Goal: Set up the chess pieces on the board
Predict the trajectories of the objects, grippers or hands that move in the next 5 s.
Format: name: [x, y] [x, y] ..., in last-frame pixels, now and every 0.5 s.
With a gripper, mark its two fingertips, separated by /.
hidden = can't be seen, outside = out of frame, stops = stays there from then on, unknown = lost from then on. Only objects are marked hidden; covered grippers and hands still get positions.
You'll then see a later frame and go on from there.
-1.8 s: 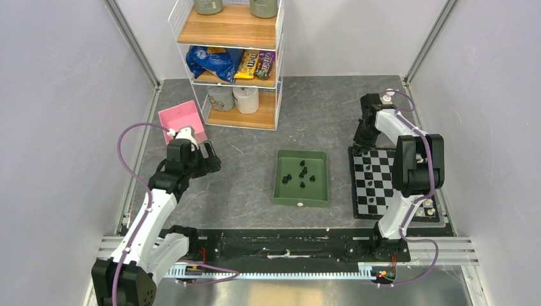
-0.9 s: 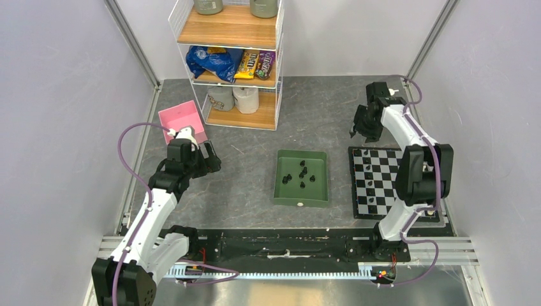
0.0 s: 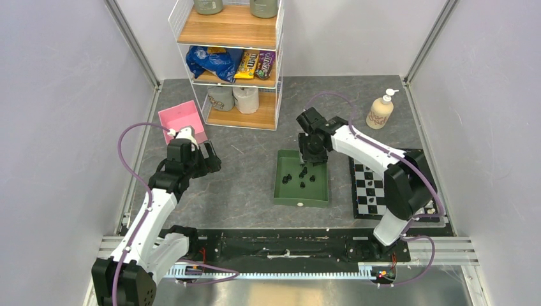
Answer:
black chess piece: [303, 163] [303, 163] [303, 163] [302, 162] [302, 162] [303, 161] [319, 154] [357, 156] stops
robot's right gripper: [303, 164]/[313, 164] [300, 165]/[312, 164] [299, 162]/[308, 161] [298, 159]/[306, 159] [301, 159]/[304, 159] [301, 158]/[304, 158] [321, 150]/[324, 150] [359, 155]/[361, 156] [360, 157]/[362, 158] [358, 157]/[363, 159] [355, 147]/[365, 152]

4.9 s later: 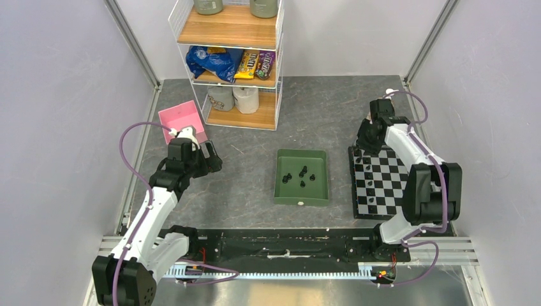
black chess piece: [313, 178] [313, 178] [313, 178] [313, 178] [313, 178] [313, 178] [313, 178] [313, 178] [313, 177] [322, 174] [345, 168]
robot's right gripper: [355, 149]/[364, 153] [349, 143]/[363, 148] [307, 160]/[322, 161] [288, 168]/[307, 166] [296, 155]/[320, 156] [295, 162]/[315, 163] [308, 168]/[319, 170] [312, 173]/[318, 173] [312, 175]/[317, 175] [314, 175]/[314, 175] [337, 153]/[337, 153]

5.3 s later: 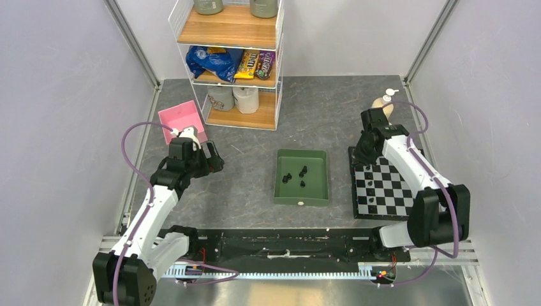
robot's right gripper: [356, 163]/[356, 163] [362, 166]/[362, 166] [362, 165]/[362, 165] [359, 163]/[365, 167] [347, 153]/[358, 159] [307, 165]/[319, 167] [294, 167]/[306, 167] [296, 165]/[309, 165] [293, 168]/[305, 167] [300, 162]/[313, 162] [280, 174]/[291, 174]

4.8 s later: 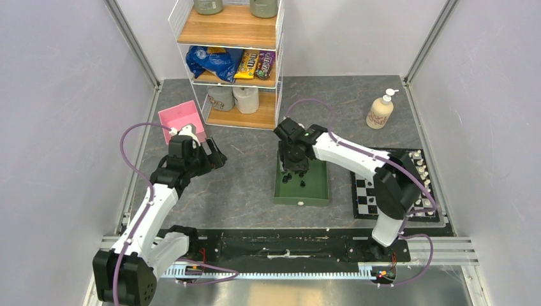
black chess piece: [285, 179] [285, 179] [285, 179] [285, 179] [285, 179] [285, 179] [285, 179] [284, 178] [288, 171] [324, 165] [362, 176]
robot's right gripper: [284, 172]/[295, 171] [280, 176]/[288, 175] [280, 175]/[287, 175] [279, 175]/[287, 175] [280, 174]/[287, 173] [281, 174]/[287, 174] [282, 175]/[287, 174] [283, 176]/[286, 175] [286, 167]/[287, 167] [350, 160]/[351, 161] [364, 175]/[365, 176]

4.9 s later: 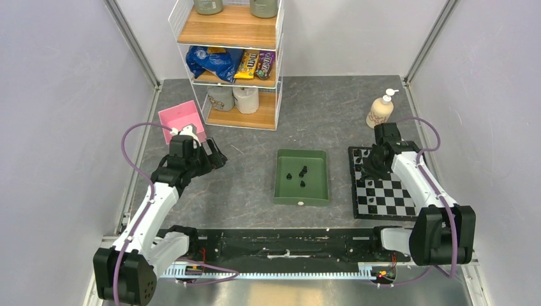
black chess piece: [304, 170] [304, 170] [304, 170] [304, 170] [304, 170] [304, 170] [304, 170] [304, 170] [304, 170] [328, 165] [359, 180]
robot's right gripper: [364, 176]/[365, 176] [361, 172]/[362, 172] [363, 171]/[364, 172] [360, 171]/[365, 174] [348, 155]/[358, 159] [303, 162]/[315, 163] [302, 164]/[311, 165] [304, 166]/[308, 166] [305, 165]/[306, 165] [337, 153]/[339, 154] [360, 184]/[361, 184]

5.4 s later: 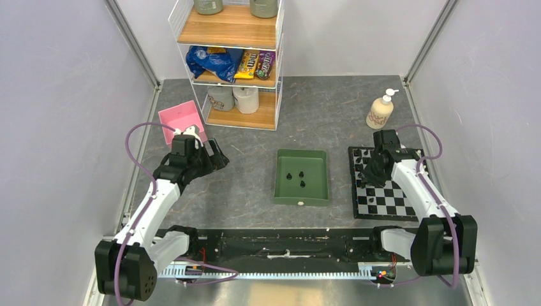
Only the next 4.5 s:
robot's right gripper: [365, 181]/[366, 182] [364, 180]/[365, 181] [363, 179]/[365, 180] [358, 175]/[368, 181] [325, 164]/[336, 167] [279, 170]/[287, 169] [282, 171]/[289, 170] [284, 172]/[290, 171] [286, 173]/[292, 173] [289, 174]/[291, 174]

